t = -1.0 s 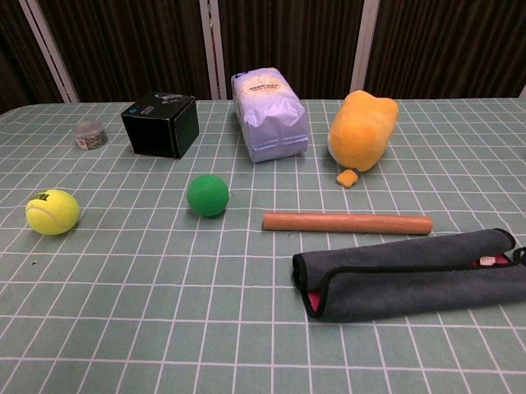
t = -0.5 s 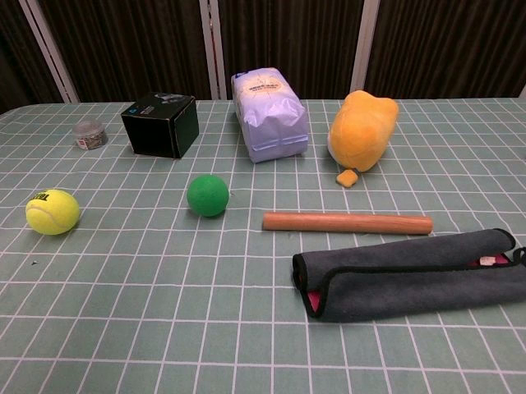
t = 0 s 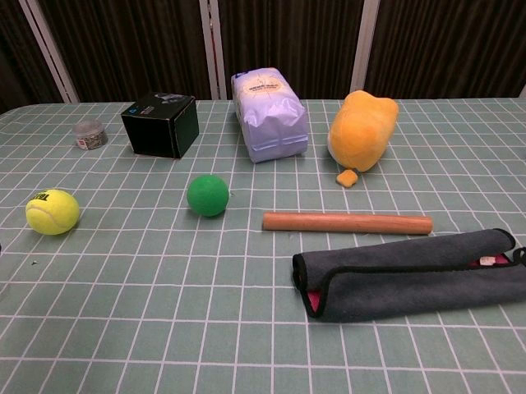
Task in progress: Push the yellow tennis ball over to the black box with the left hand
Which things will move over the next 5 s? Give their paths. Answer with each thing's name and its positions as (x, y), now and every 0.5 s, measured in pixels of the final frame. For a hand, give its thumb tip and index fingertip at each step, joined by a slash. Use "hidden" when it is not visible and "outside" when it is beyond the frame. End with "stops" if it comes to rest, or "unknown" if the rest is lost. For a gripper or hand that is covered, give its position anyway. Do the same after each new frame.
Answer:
yellow tennis ball: (53, 212) (53, 212) (53, 212) (71, 196) (106, 171) (115, 164) (133, 152) (149, 149) (161, 144) stops
left robot hand: outside (0, 269)/(10, 248) (11, 259)/(25, 236) (25, 244)/(54, 228) (40, 232)/(72, 211) (57, 213)/(87, 186) (90, 210)/(120, 169) (107, 196)/(134, 151) (131, 182)/(155, 133) (133, 182)/(156, 131) (130, 180)/(153, 127)

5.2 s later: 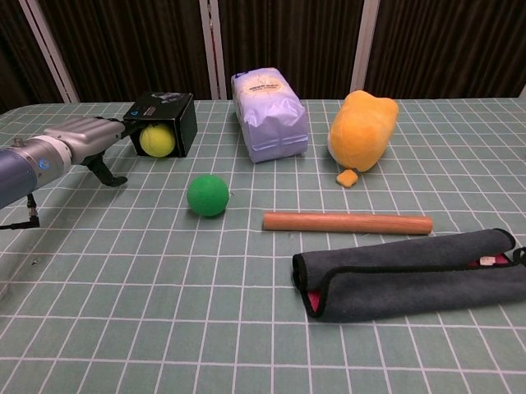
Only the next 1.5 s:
left robot hand: (127, 179)/(150, 124) (122, 167)/(140, 108) (119, 161)/(137, 101) (71, 195)/(104, 119)

